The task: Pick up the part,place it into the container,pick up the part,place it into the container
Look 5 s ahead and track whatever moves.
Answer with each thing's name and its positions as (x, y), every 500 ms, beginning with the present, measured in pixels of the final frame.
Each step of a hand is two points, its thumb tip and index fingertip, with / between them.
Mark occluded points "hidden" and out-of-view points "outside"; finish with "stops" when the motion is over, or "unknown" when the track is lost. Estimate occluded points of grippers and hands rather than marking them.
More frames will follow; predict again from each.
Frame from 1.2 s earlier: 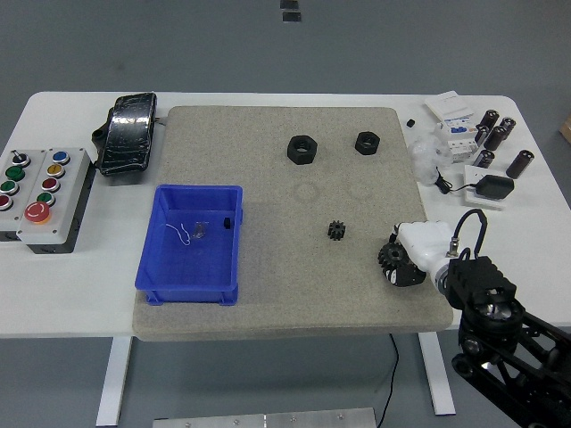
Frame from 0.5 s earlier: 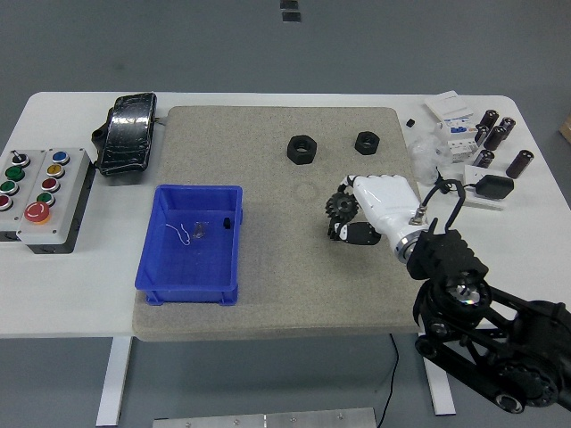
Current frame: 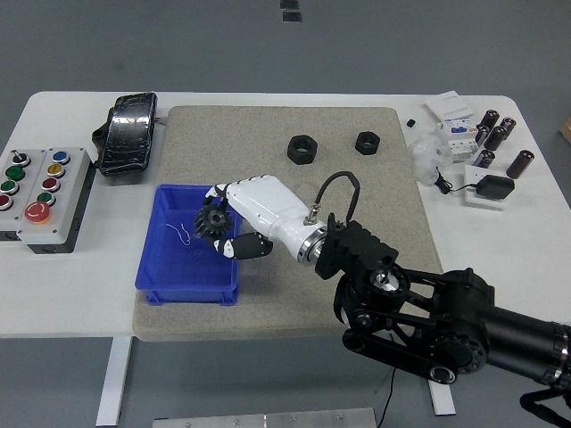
large black gear: (213, 222) (225, 234) (221, 251) (217, 259) stops
small black gear: hidden (336, 230) (336, 230) (336, 230) (336, 230) (330, 226) (298, 220) (202, 223) (201, 237) (205, 244) (185, 256)
blue plastic bin: (190, 243) (201, 245) (207, 246) stops
white five-fingered robot hand: (217, 242)/(206, 202) (225, 252)/(218, 216) (221, 256)/(215, 211) (272, 235)/(275, 191) (320, 236)/(328, 203) (326, 239)/(327, 214) (301, 232)/(292, 209) (208, 236)/(193, 212) (209, 248)/(191, 223) (221, 234)/(202, 207) (237, 185)/(228, 164)

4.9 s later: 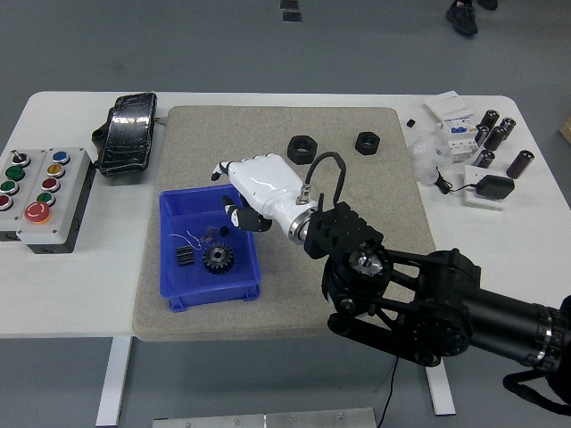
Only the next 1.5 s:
white five-fingered robot hand: (225, 198)/(213, 178) (306, 154)/(313, 124) (416, 149)/(432, 112) (484, 155)/(486, 116)

